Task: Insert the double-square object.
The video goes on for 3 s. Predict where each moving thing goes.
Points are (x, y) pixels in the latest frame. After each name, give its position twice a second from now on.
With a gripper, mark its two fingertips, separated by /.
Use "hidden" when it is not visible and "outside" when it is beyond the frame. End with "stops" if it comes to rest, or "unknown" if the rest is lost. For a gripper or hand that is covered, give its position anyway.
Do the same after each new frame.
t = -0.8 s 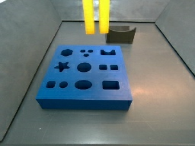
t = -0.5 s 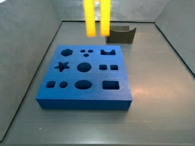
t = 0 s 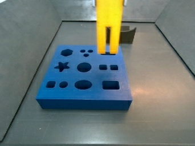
yellow double-square peg: (109, 20) (119, 29) (116, 35) (113, 40) (113, 40) (112, 47) (111, 53)
gripper: (118, 5)/(100, 6) (127, 17)/(110, 17) (125, 25)/(109, 24) (122, 30)/(106, 30) (121, 31)/(106, 30) (119, 38)/(104, 37) (117, 49)/(103, 48)

